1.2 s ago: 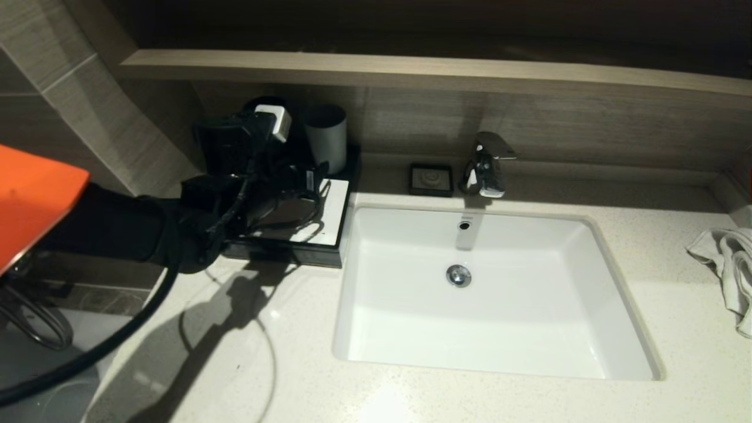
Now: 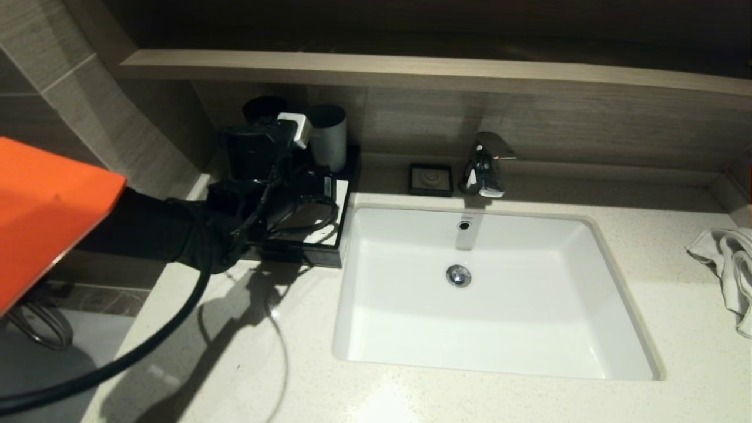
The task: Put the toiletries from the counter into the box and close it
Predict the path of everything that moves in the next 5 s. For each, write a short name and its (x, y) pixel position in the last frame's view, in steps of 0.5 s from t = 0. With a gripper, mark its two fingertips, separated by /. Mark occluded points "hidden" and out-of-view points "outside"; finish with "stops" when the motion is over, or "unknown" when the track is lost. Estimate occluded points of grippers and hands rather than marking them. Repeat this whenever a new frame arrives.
robot's left gripper: (325, 166)/(327, 166) (329, 164)/(331, 165) (330, 164)/(332, 164) (331, 169)/(332, 169) (329, 172)/(331, 172) (329, 170)/(330, 170) (320, 168)/(322, 168) (292, 174)/(294, 175) (209, 202)/(211, 203) (105, 251)/(108, 252) outside

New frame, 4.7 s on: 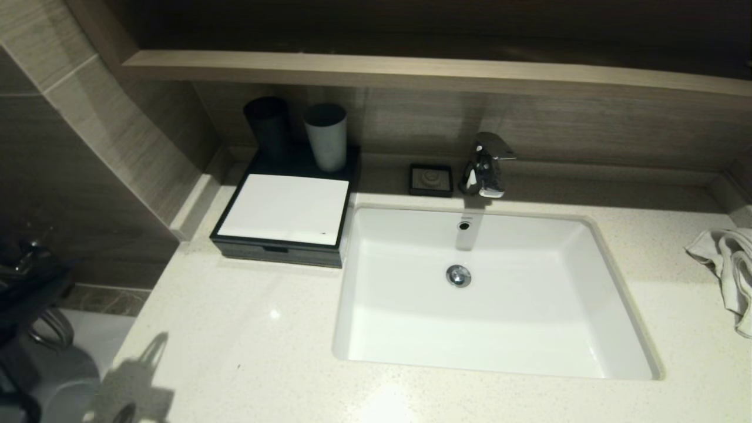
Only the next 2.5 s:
robot's left gripper: (62, 271)/(65, 272) outside outside outside outside outside

